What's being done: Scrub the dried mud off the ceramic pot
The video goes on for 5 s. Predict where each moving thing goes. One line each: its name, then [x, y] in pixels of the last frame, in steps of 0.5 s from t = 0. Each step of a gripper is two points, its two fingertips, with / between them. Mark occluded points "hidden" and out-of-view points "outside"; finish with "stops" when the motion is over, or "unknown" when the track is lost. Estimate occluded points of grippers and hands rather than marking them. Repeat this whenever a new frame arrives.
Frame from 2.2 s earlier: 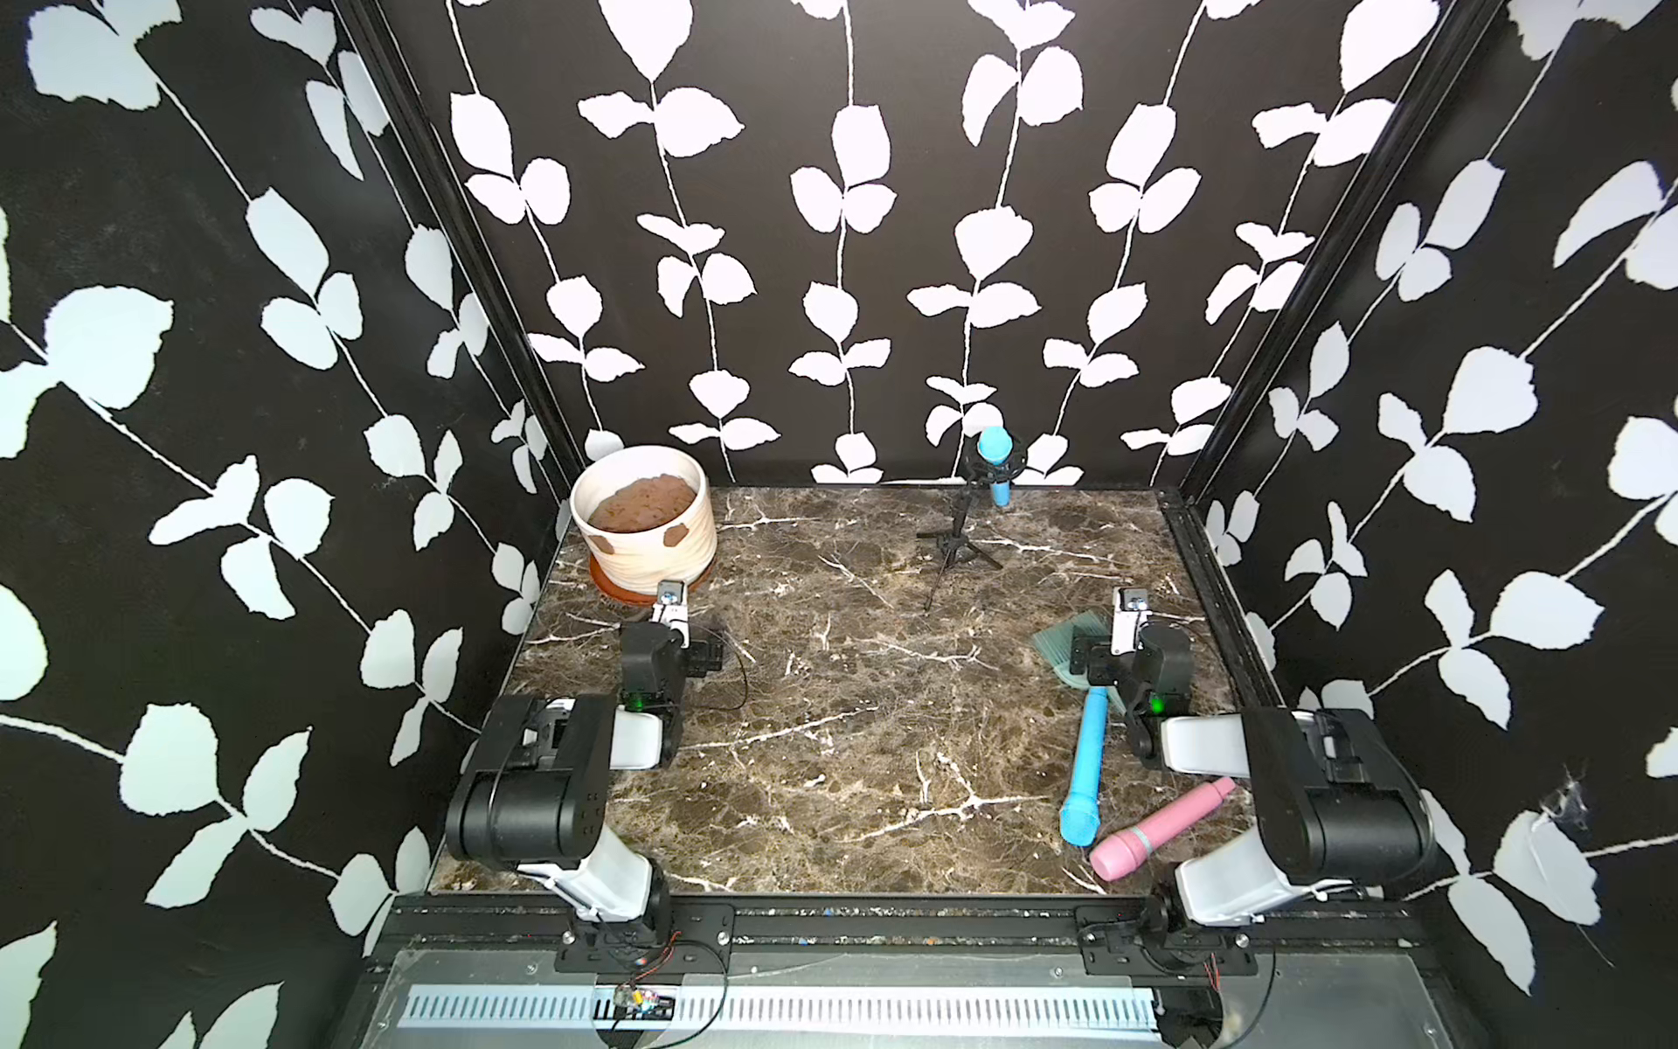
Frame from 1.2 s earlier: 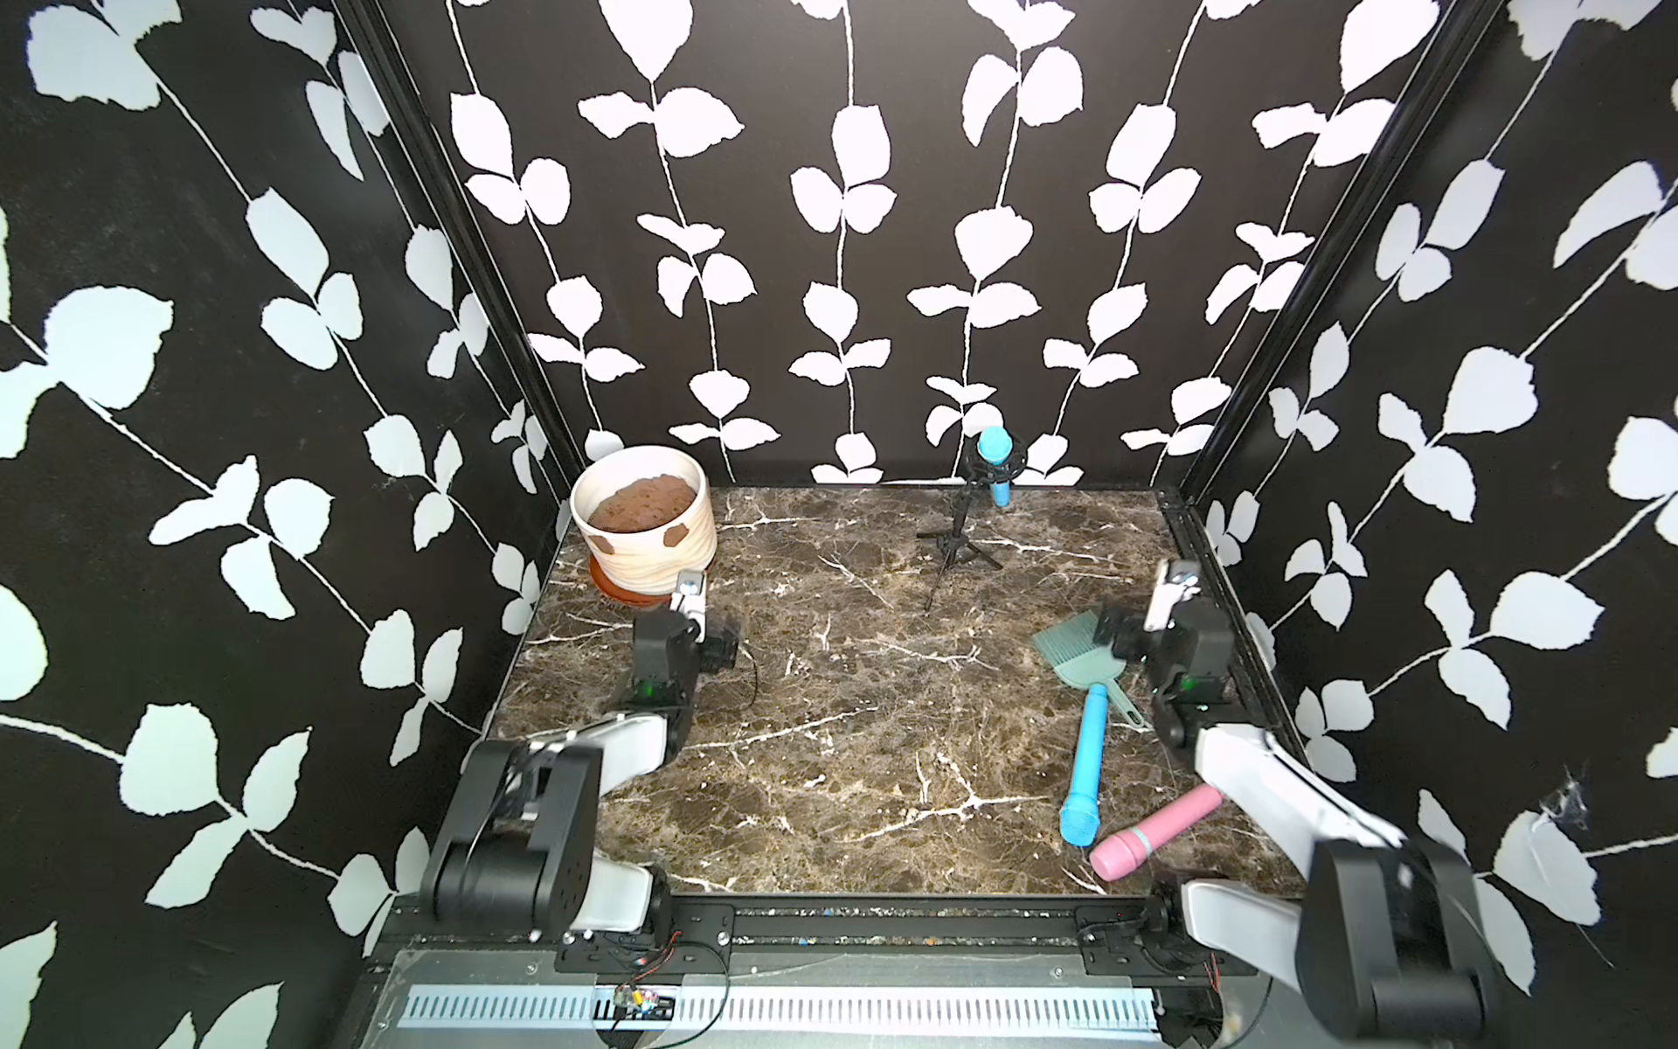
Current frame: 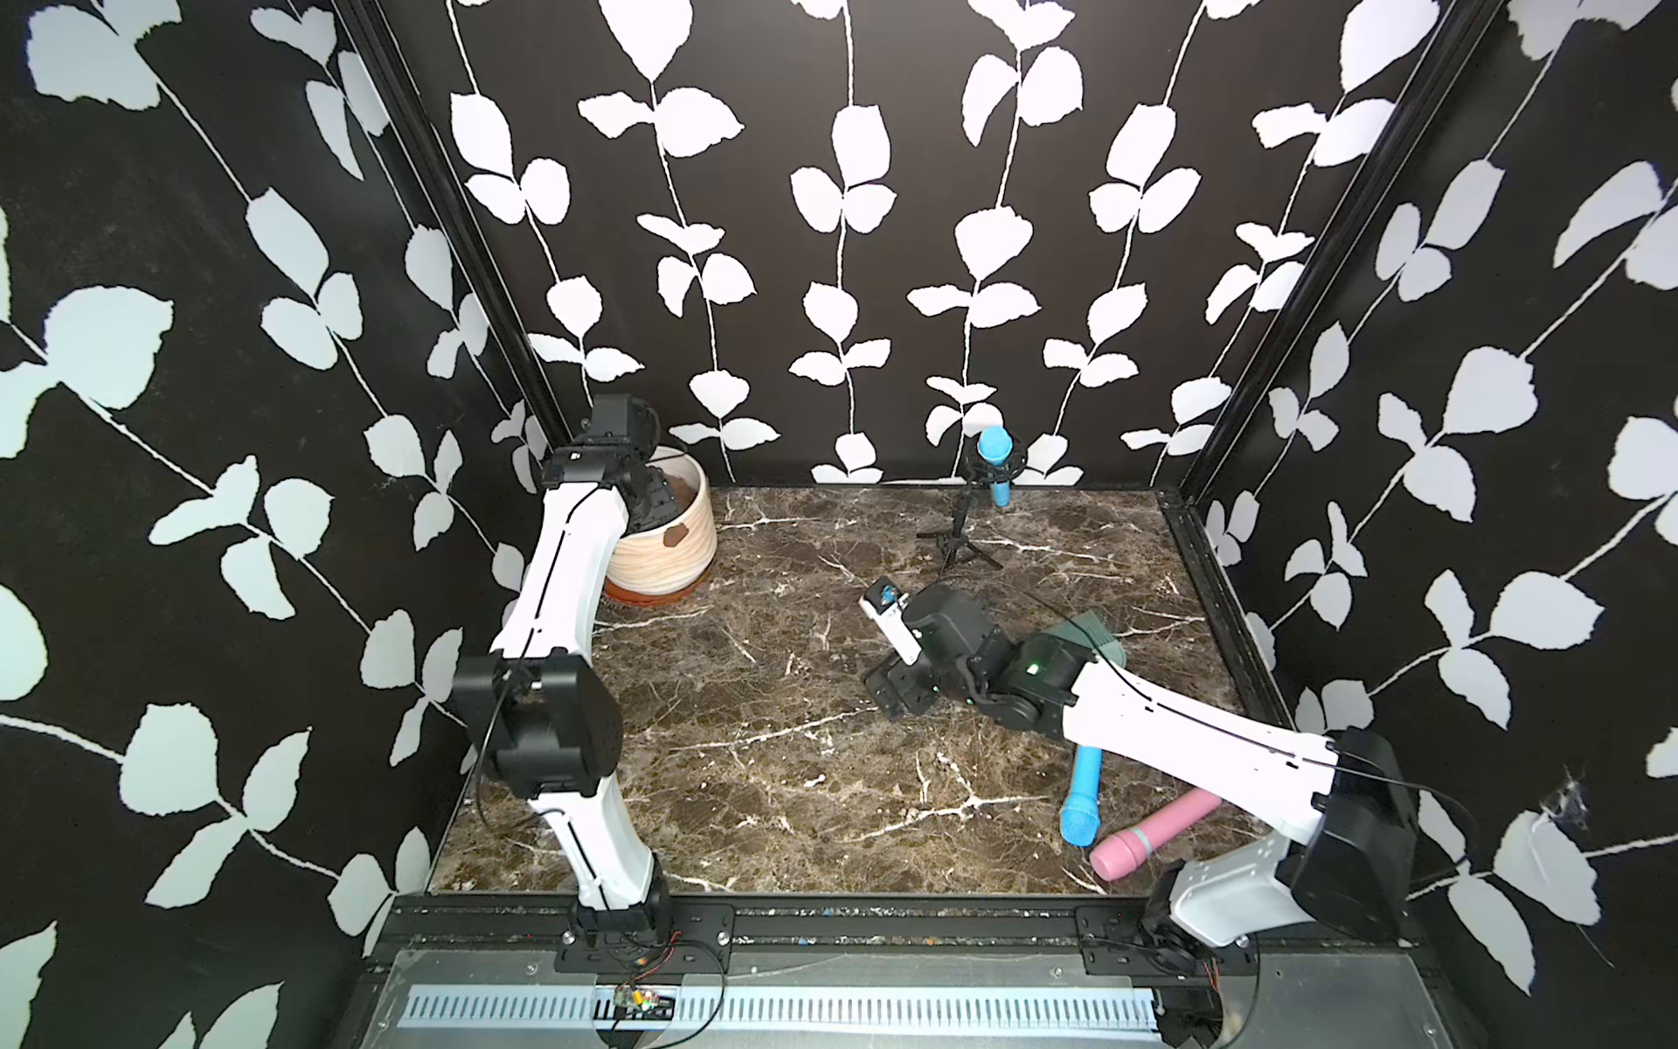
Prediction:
cream ceramic pot filled with soil: [645, 519] [645, 519] [645, 519] [645, 519] [645, 519] [645, 519] [647, 519] [655, 520] [675, 525] [733, 548] [805, 588]
terracotta saucer: [648, 561] [648, 561] [648, 561] [648, 561] [648, 561] [648, 561] [648, 561] [651, 561] [673, 560] [734, 576] [806, 612]
robot's left gripper: [606, 529]/[653, 507] [608, 546]/[640, 522] [622, 546]/[638, 532] [629, 540]/[635, 534] [630, 544]/[640, 534] [631, 546]/[642, 534] [630, 549]/[641, 537] [626, 549]/[634, 540] [629, 551]/[635, 546] [677, 563]/[681, 560] [747, 593]/[752, 591]
robot's right gripper: [865, 677]/[917, 632] [855, 700]/[899, 647] [841, 699]/[881, 641] [825, 694]/[862, 636] [819, 675]/[859, 623] [819, 673]/[856, 630] [811, 666]/[844, 627] [802, 665]/[834, 632] [809, 641]/[851, 614] [935, 585]/[1000, 577] [1082, 632]/[1141, 657]

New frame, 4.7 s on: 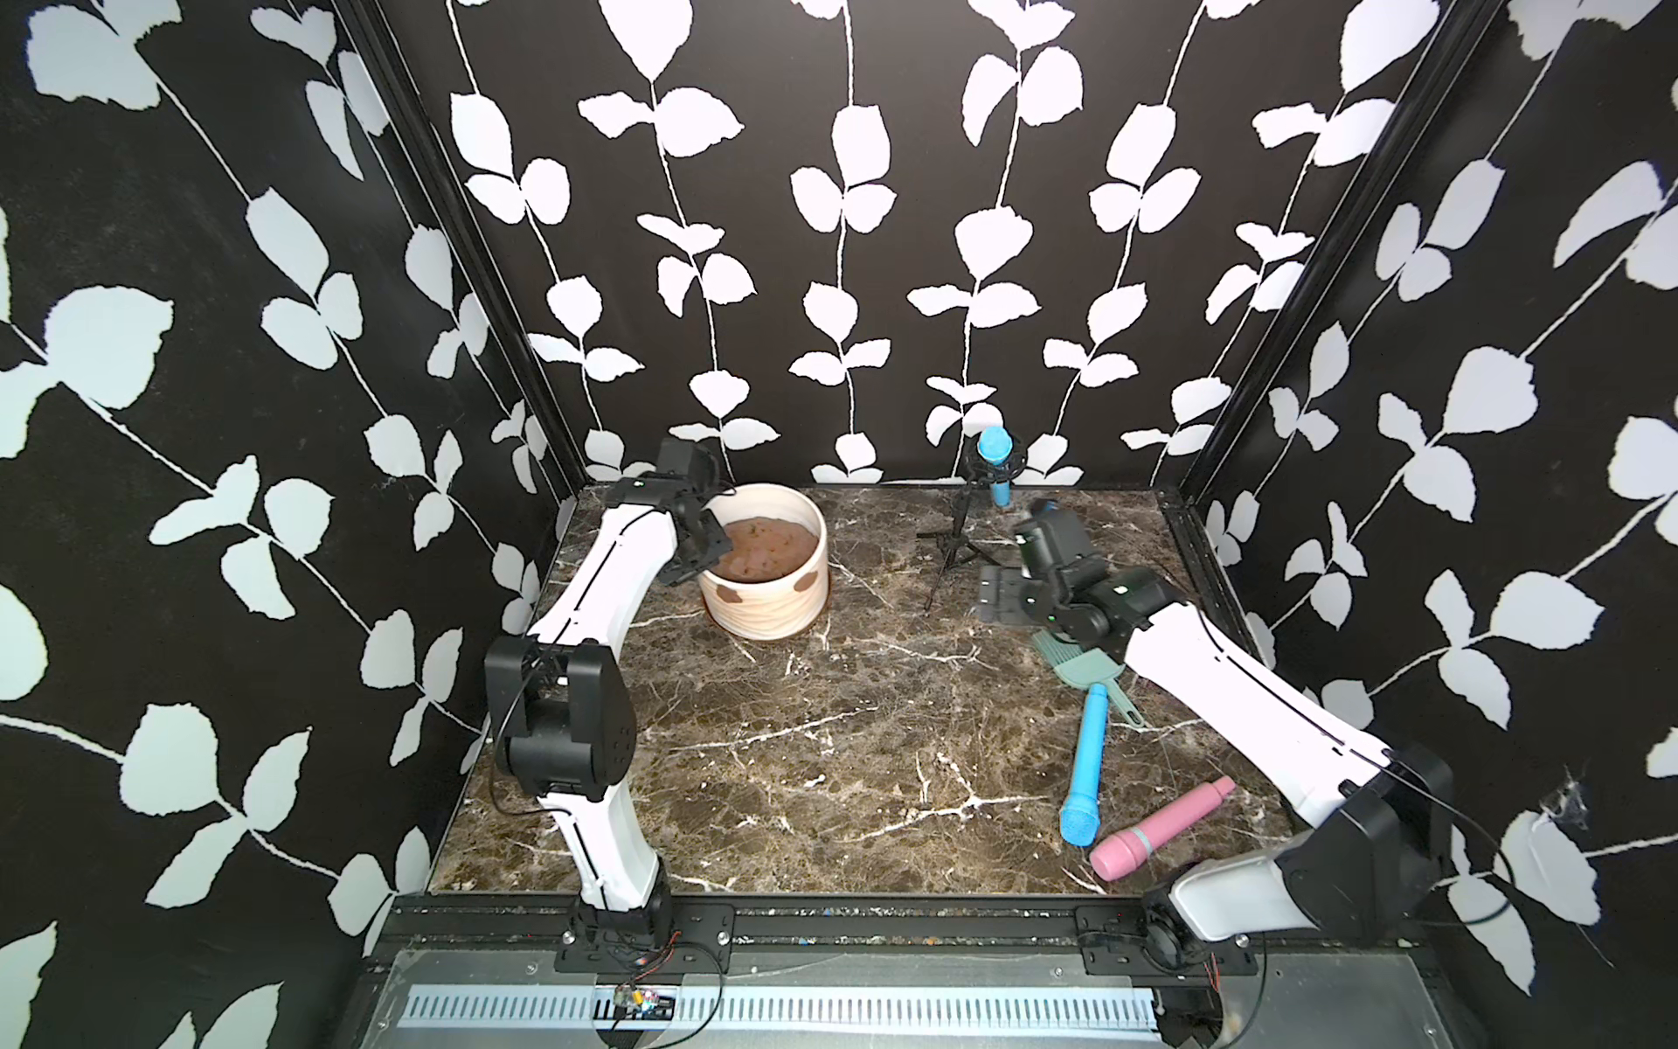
cream ceramic pot filled with soil: [763, 561] [833, 605] stops
terracotta saucer: [766, 587] [833, 629] stops
green hand brush: [1080, 658] [1080, 658] [1080, 658] [1080, 658] [1080, 656] [1084, 647] [1103, 633] [1095, 574] [916, 556] [840, 548] [839, 534]
robot's left gripper: [702, 573]/[707, 570] [768, 609]/[777, 607] [764, 631]/[792, 626] [700, 628]/[746, 625] [691, 624]/[739, 623] [699, 613]/[749, 613] [735, 610]/[788, 612] [786, 597]/[832, 601] [821, 584]/[863, 591] [837, 578]/[842, 578] [848, 561]/[850, 560]
robot's right gripper: [986, 587]/[1052, 594] [1104, 667]/[1156, 684] [1110, 684]/[1160, 699] [1099, 688]/[1146, 701] [1091, 694]/[1131, 704] [1096, 678]/[1118, 684] [1103, 678]/[1116, 683] [1080, 623]/[1093, 626] [902, 615]/[913, 609] [857, 628]/[869, 620] [888, 641]/[908, 628]

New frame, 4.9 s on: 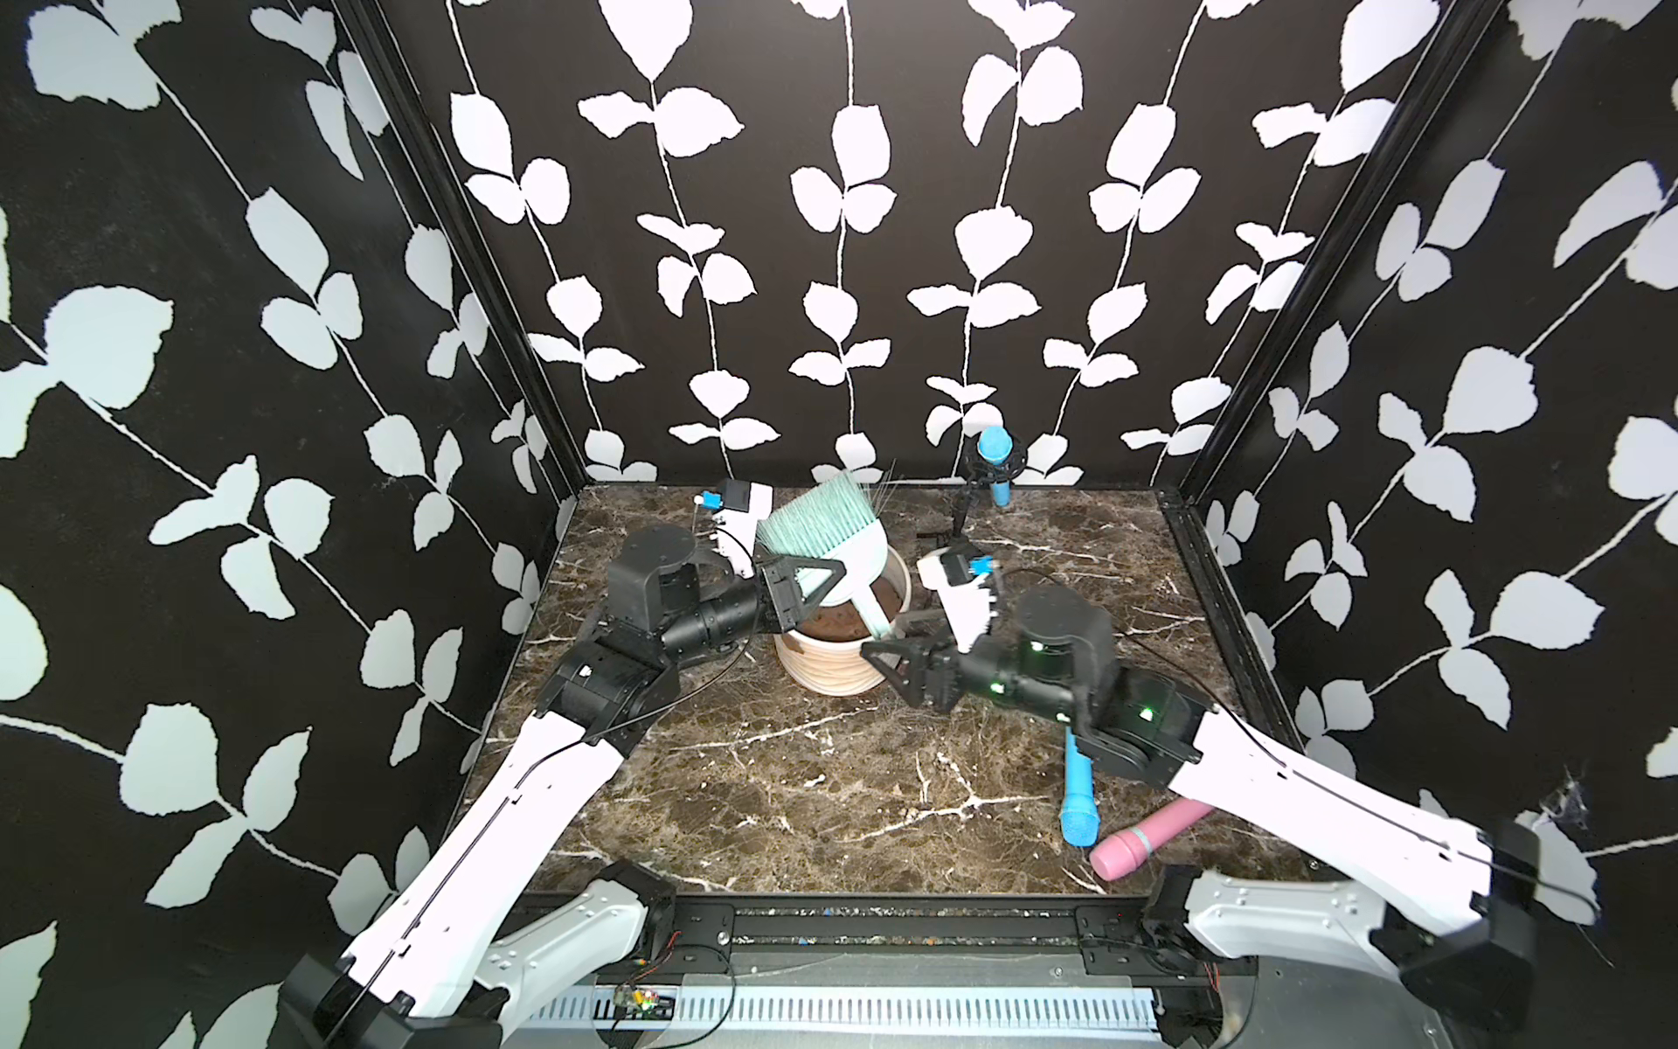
green hand brush: [834, 540] [852, 516] [858, 506] [857, 508] [861, 509] [945, 572] [961, 600] [944, 602] [937, 600] [971, 604] [968, 630]
robot's left gripper: [839, 569]/[842, 568] [866, 537]/[868, 536] [869, 544]/[870, 543] [867, 543]/[868, 543] [862, 544]/[874, 542] [799, 577]/[851, 584] [733, 606]/[798, 633] stops
robot's right gripper: [865, 648]/[895, 625] [911, 618]/[905, 612] [903, 576]/[888, 576] [887, 583]/[883, 582] [886, 580]/[885, 580] [972, 609]/[975, 607] [1008, 641]/[1013, 639] [959, 618]/[963, 618] [943, 616]/[948, 616] [982, 630]/[986, 631] [991, 662]/[996, 660]

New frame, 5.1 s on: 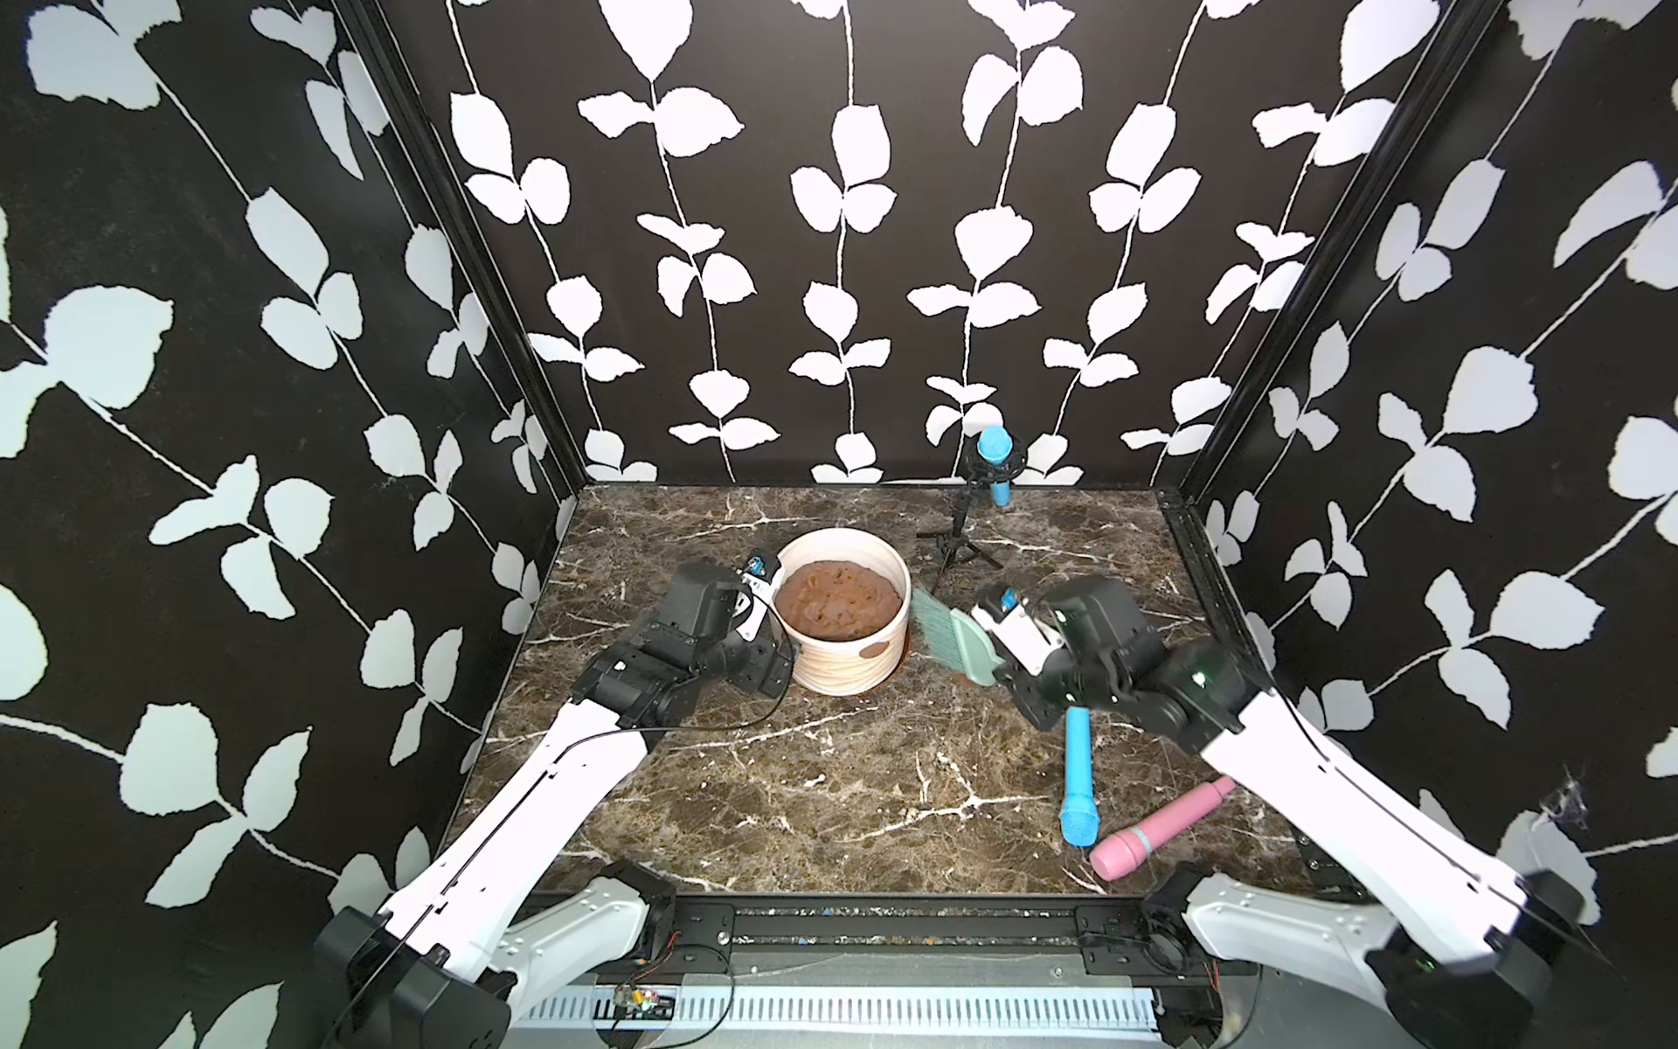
green hand brush: [962, 640] [899, 622] [878, 638] [862, 663] [942, 611] [870, 614] hidden [745, 606] [768, 646] [853, 665] [989, 629]
robot's left gripper: [732, 617]/[795, 646] [732, 617]/[794, 647] [732, 617]/[794, 647] [730, 616]/[792, 646] [738, 585]/[800, 630] [635, 617]/[708, 607] [618, 648]/[688, 632] [626, 652]/[695, 635] [635, 650]/[703, 634] [726, 583]/[785, 604] [837, 599]/[866, 651]
robot's right gripper: [996, 674]/[1000, 670] [957, 645]/[959, 640] [939, 657]/[941, 652] [917, 685]/[918, 679] [995, 649]/[999, 644] [889, 662]/[893, 659] [838, 659]/[843, 656] [817, 647]/[822, 644] [797, 700]/[801, 696] [933, 684]/[937, 681] [1013, 668]/[1018, 667]

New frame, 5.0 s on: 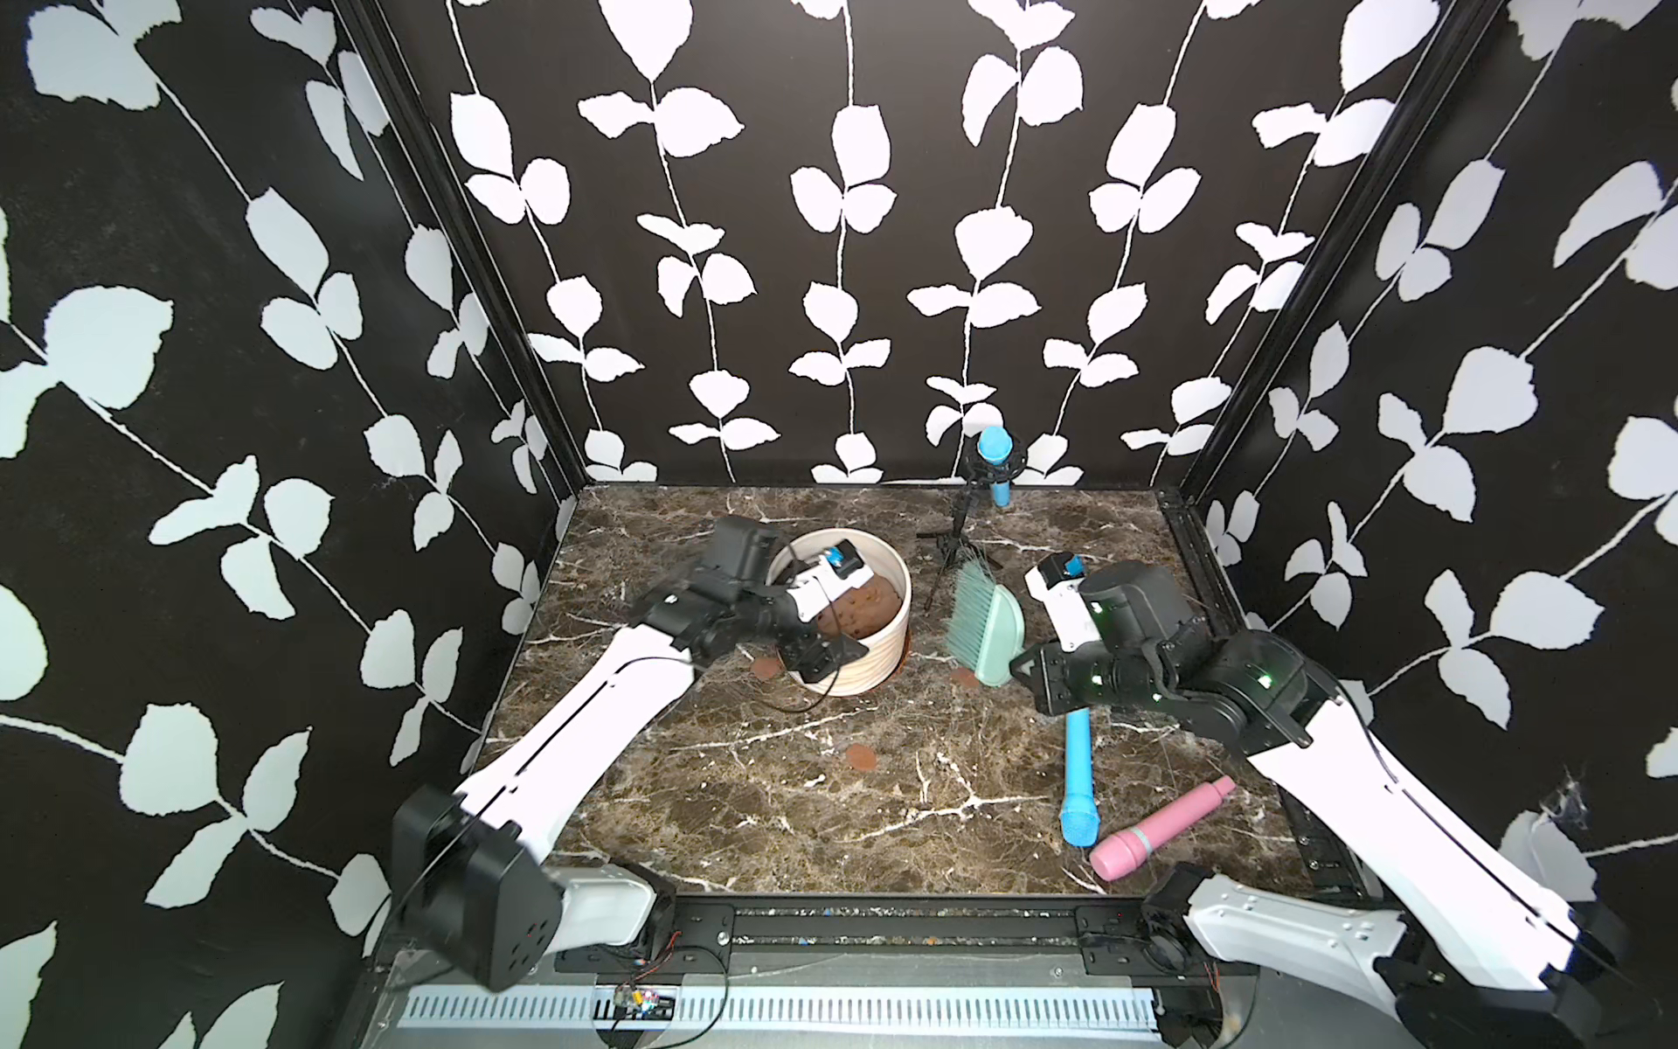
cream ceramic pot filled with soil: [839, 611] [839, 611] [841, 616] [860, 612] [869, 603] stops
green hand brush: [989, 629] [993, 634] [1021, 621] [1068, 617] [1051, 650] [983, 663] [915, 636] [851, 631] [873, 636] [974, 599] [1025, 585]
robot's left gripper: [837, 599]/[866, 651] [855, 623]/[869, 649] [886, 646]/[888, 649] [931, 618]/[935, 620] [943, 573]/[948, 572] [936, 541]/[973, 532] [723, 546]/[787, 524] [657, 627]/[725, 605] [736, 583]/[790, 594] [881, 605]/[893, 657] [880, 623]/[885, 641]
robot's right gripper: [1013, 668]/[1018, 667] [1018, 674]/[1022, 674] [1040, 662]/[1045, 662] [1090, 657]/[1095, 658] [1083, 702]/[1088, 700] [1010, 702]/[1013, 698] [928, 663]/[931, 659] [881, 659]/[885, 655] [932, 661]/[937, 657] [1042, 616]/[1047, 615] [1053, 634]/[1058, 632]

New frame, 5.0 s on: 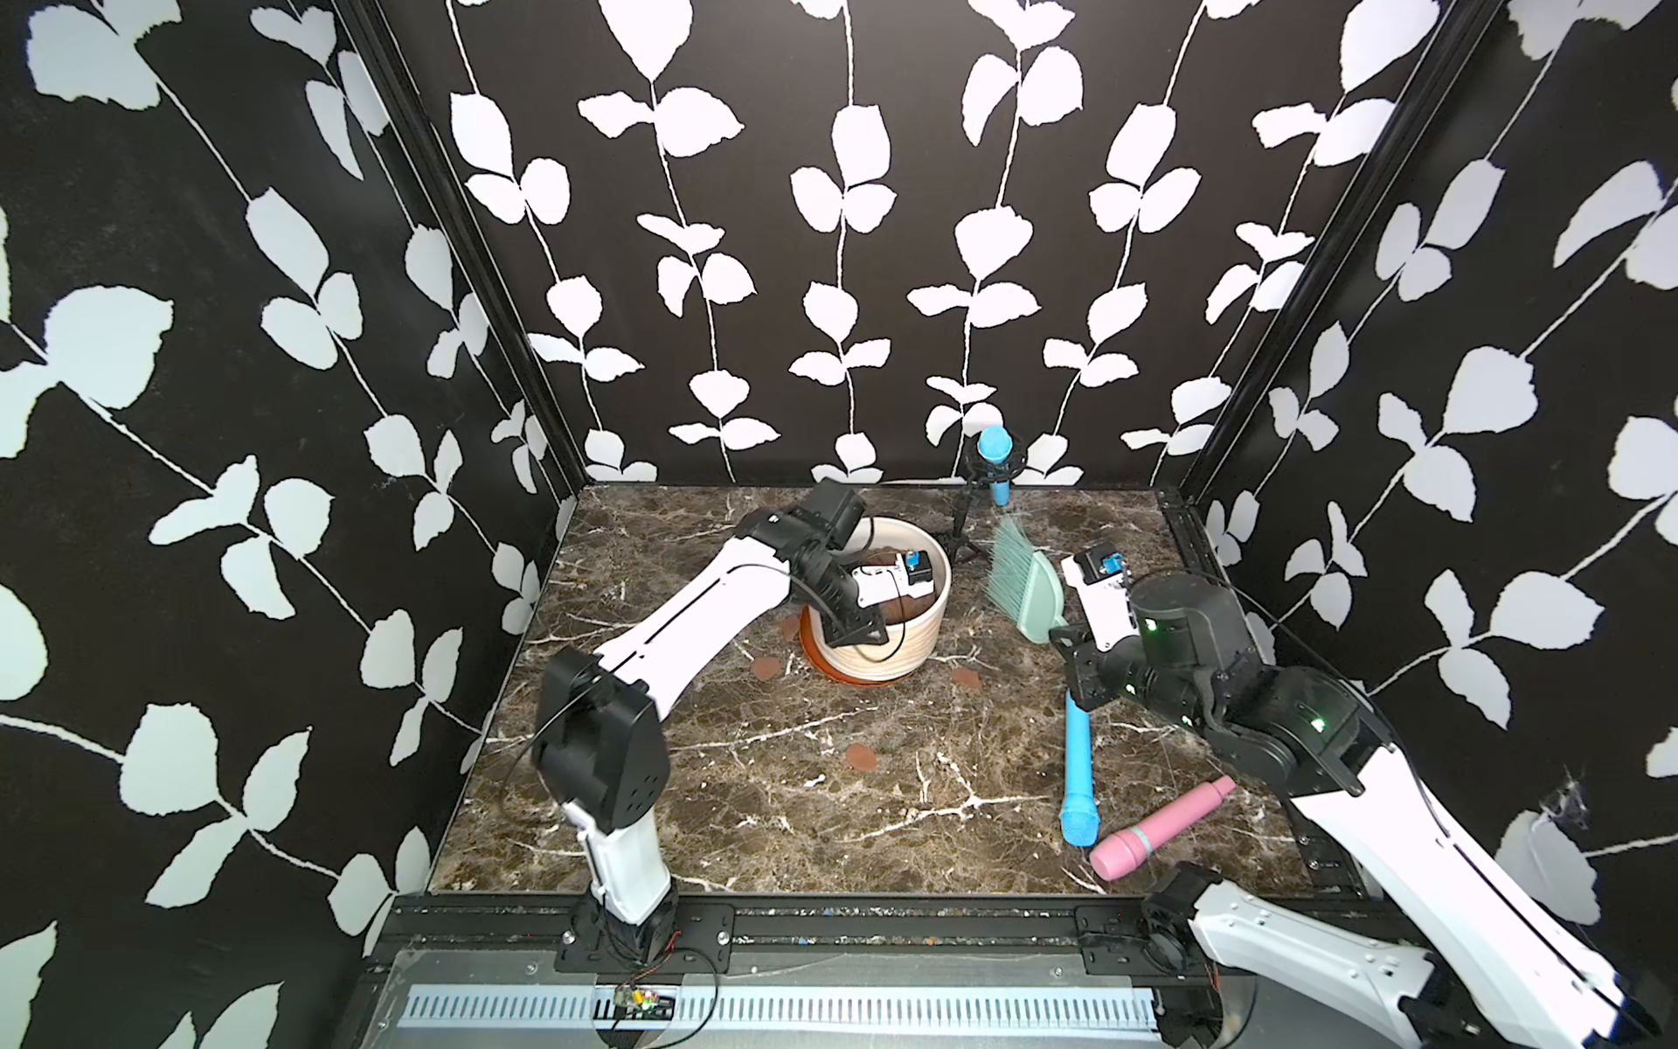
cream ceramic pot filled with soil: [878, 601] [865, 601] [865, 596] [897, 582] [904, 580] [905, 580] [905, 580] [905, 580] [907, 580] [904, 582] [893, 585]
terracotta saucer: [860, 632] [860, 632] [858, 630] [885, 618] stops
green hand brush: [1025, 585] [1023, 587] [1030, 594] [1049, 607] [999, 636] [946, 615] [896, 631] [917, 651] [1018, 594] [1034, 611] [1015, 613]
robot's left gripper: [880, 623]/[885, 641] [892, 626]/[893, 627] [922, 604]/[924, 605] [972, 570]/[974, 571] [975, 542]/[1007, 553] [797, 524]/[870, 539] [676, 610]/[753, 620] [769, 591]/[824, 623] [899, 580]/[911, 627] [908, 603]/[911, 630] [909, 618]/[910, 624]
robot's right gripper: [1053, 634]/[1058, 632] [1049, 632]/[1055, 631] [1054, 634]/[1059, 632] [1083, 650]/[1088, 647] [1038, 677]/[1042, 673] [984, 642]/[987, 638] [931, 642]/[933, 637] [968, 678]/[970, 673] [1051, 638]/[1056, 635] [1067, 655]/[1072, 652] [1045, 659]/[1050, 655]

